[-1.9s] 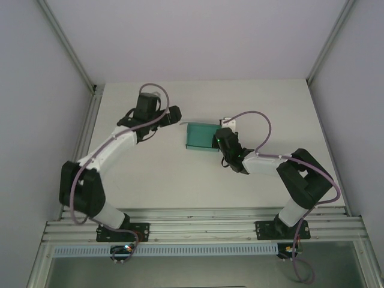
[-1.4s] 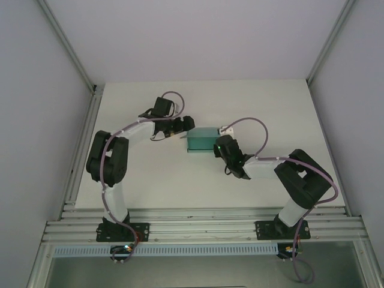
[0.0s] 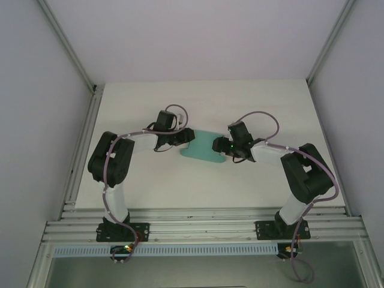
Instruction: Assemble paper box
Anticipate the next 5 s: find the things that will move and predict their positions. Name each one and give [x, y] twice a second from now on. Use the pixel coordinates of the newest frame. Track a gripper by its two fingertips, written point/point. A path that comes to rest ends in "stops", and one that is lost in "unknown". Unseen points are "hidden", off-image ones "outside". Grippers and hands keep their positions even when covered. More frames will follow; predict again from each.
teal paper box: [205, 146] [205, 146] [201, 144] [200, 142] [202, 140] [213, 141] [215, 142] [215, 144] [207, 150] [200, 156] [199, 158]
robot's left gripper: [189, 138]/[196, 136] [191, 138]/[195, 137] [185, 138]/[186, 137] [184, 137]/[185, 137] [177, 134]/[189, 130] [199, 134]/[209, 155] [198, 135]/[205, 152] [201, 141]/[204, 150] [194, 148]/[196, 157] [188, 156]/[189, 164] [188, 157]/[189, 164]
robot's right gripper: [216, 145]/[228, 148] [219, 143]/[227, 147] [214, 135]/[227, 143] [205, 132]/[212, 139] [208, 133]/[212, 138] [224, 131]/[227, 139] [221, 135]/[224, 144] [220, 134]/[222, 145] [235, 122]/[247, 135] [219, 139]/[229, 131] [213, 148]/[218, 144]

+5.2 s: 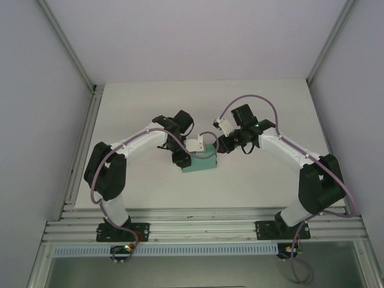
teal paper box: [199, 158] [200, 158] [200, 155] [200, 155] [199, 155] [199, 155] [200, 156] [200, 157] [196, 157] [193, 157] [192, 156]
robot's left gripper: [188, 156]/[190, 164] [190, 155]/[191, 163] [190, 154]/[192, 161] [190, 153]/[192, 161] [189, 153]/[191, 160] [190, 153]/[192, 161] [190, 153]/[192, 161] [191, 153]/[193, 161] [194, 137]/[200, 156] [166, 135]/[181, 146] [164, 143]/[172, 148]
robot's right gripper: [215, 146]/[217, 144] [217, 145]/[217, 145] [216, 142]/[216, 142] [216, 142]/[216, 142] [214, 140]/[214, 140] [216, 144]/[216, 144] [217, 145]/[217, 145] [218, 146]/[218, 146] [214, 147]/[214, 147] [211, 147]/[211, 147] [209, 147]/[209, 147]

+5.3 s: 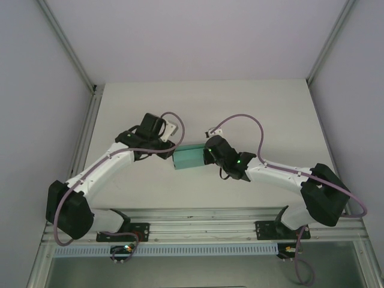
robot's left gripper: [168, 144]/[173, 147] [171, 147]/[173, 148] [171, 148]/[171, 148] [172, 149]/[173, 149] [173, 153]/[173, 153] [174, 149]/[174, 149] [178, 150]/[178, 150] [179, 150]/[180, 150] [178, 154]/[186, 156] [167, 151]/[187, 152] [176, 155]/[181, 154]
robot's right gripper: [209, 147]/[209, 147] [209, 147]/[209, 147] [207, 148]/[207, 148] [208, 149]/[208, 149] [208, 150]/[208, 150] [207, 148]/[208, 148] [197, 162]/[213, 153] [208, 143]/[227, 142] [212, 147]/[227, 149] [211, 148]/[225, 150] [211, 148]/[219, 149]

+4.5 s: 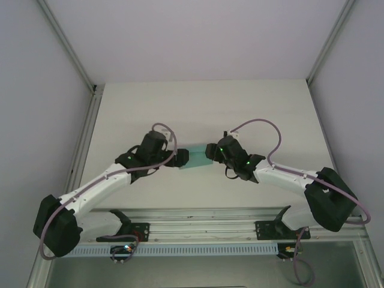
teal paper box: [196, 156] [194, 154] [194, 152] [194, 152] [194, 152] [194, 151] hidden hidden [203, 151] stops
robot's left gripper: [167, 151]/[187, 153] [176, 155]/[181, 154] [178, 152]/[180, 152] [163, 135]/[179, 132] [129, 148]/[148, 140] [127, 150]/[145, 142] [126, 150]/[144, 142] [125, 150]/[144, 142] [123, 149]/[142, 142] [104, 148]/[123, 140] [110, 140]/[130, 137]
robot's right gripper: [211, 148]/[225, 150] [211, 148]/[219, 149] [212, 145]/[214, 146] [205, 138]/[221, 138] [189, 149]/[194, 129] [195, 155]/[195, 140] [198, 147]/[198, 139] [206, 155]/[205, 141] [206, 165]/[210, 142] [260, 137]/[282, 137] [258, 131]/[279, 131]

